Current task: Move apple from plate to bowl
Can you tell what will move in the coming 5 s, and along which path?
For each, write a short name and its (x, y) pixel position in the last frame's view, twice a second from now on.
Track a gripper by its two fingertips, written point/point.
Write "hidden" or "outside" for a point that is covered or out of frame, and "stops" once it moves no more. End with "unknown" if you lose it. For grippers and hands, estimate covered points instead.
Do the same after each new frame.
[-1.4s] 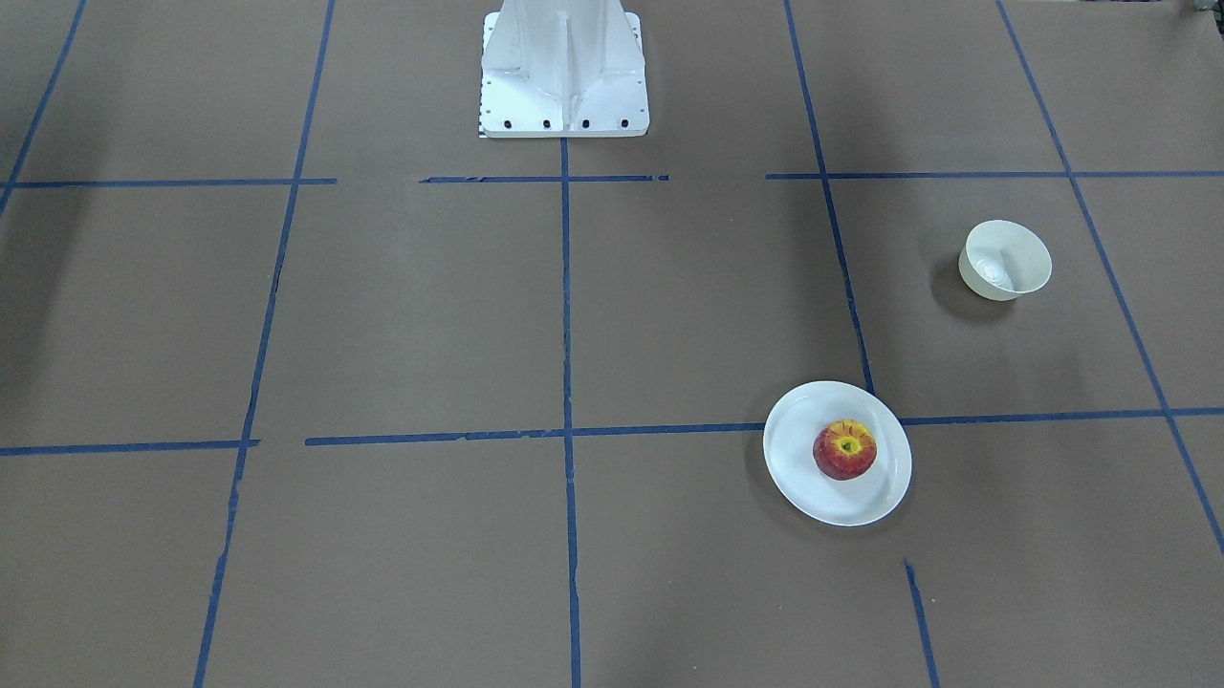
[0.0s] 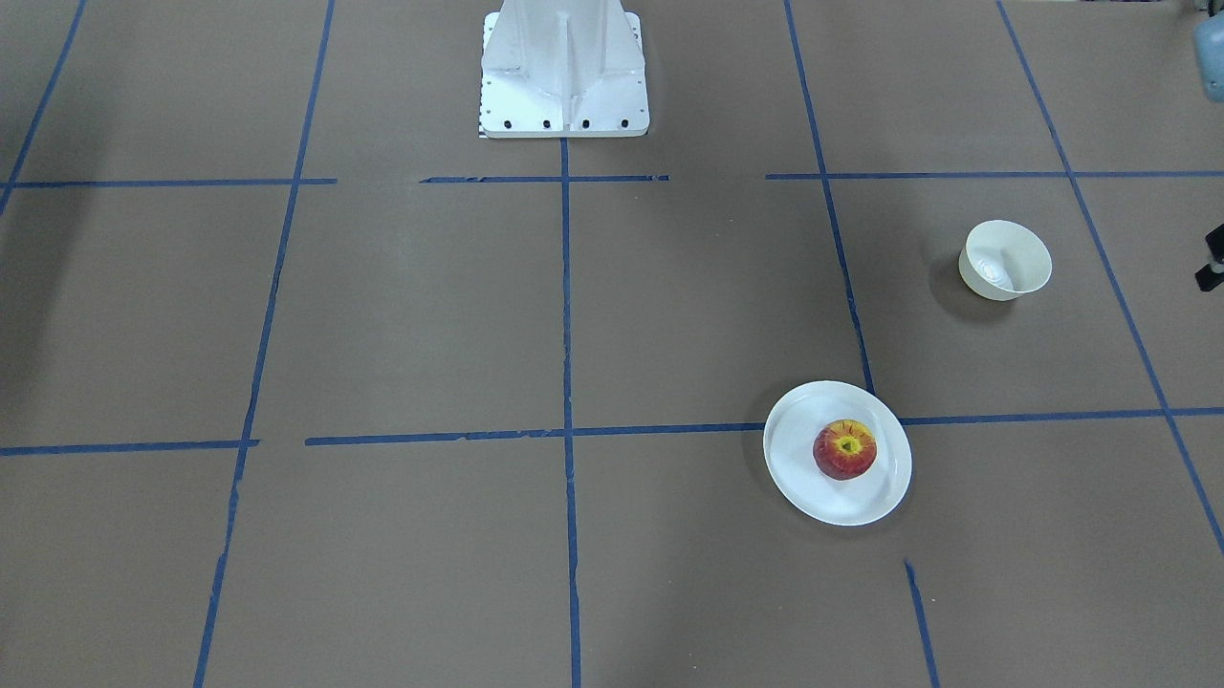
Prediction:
red apple: (845, 449) (845, 449) (845, 449) (845, 449) (845, 449) (845, 449) (861, 456) (906, 434) (971, 362) (1036, 291) (1059, 248)
robot's left gripper: outside/(1207, 282) (1053, 375)/(973, 370) (930, 425)/(858, 431) (884, 431)/(816, 442) (871, 436)/(805, 448) (868, 445)/(803, 456) (867, 454)/(817, 463) (925, 450)/(870, 456) (1020, 330)/(959, 329) (1088, 255)/(1031, 253) (1074, 260)/(1026, 259)

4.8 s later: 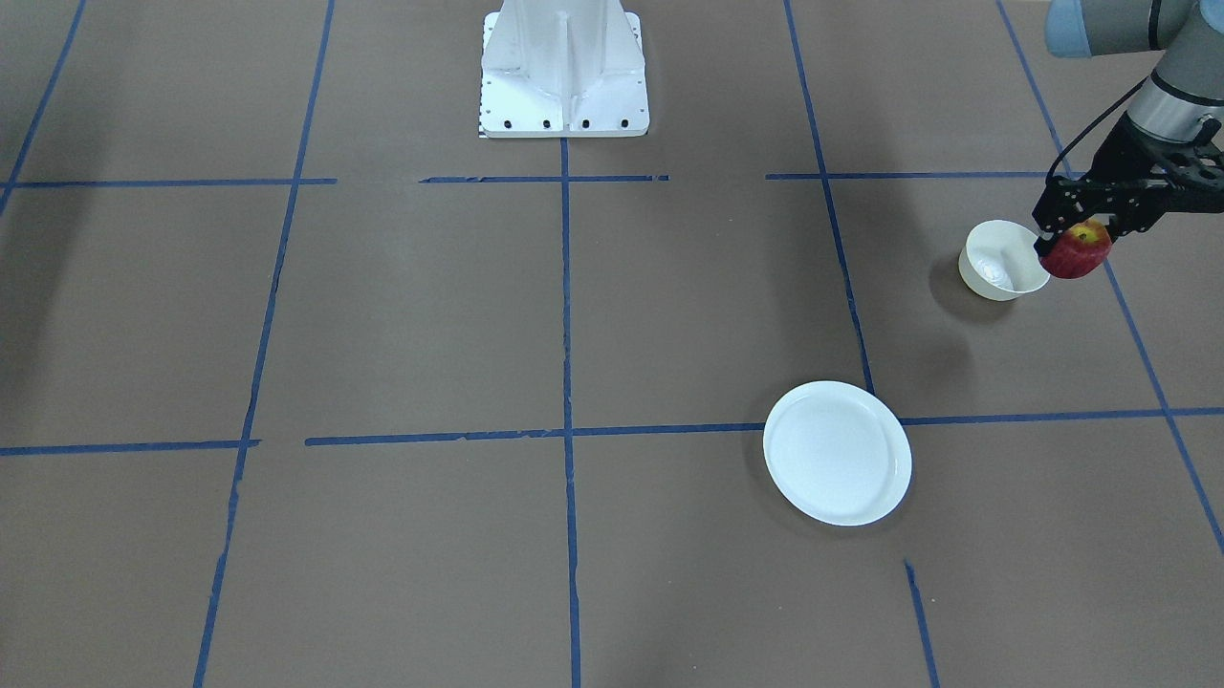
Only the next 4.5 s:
red apple: (1075, 248) (1035, 247) (1009, 248) (1005, 251) stops
robot's left gripper: (1091, 256)/(1040, 254) (1037, 257)/(992, 256) (1024, 255)/(980, 255) (1025, 256)/(981, 257) (1033, 253)/(975, 254) (1088, 257)/(1024, 251) outside/(1187, 227) outside outside outside

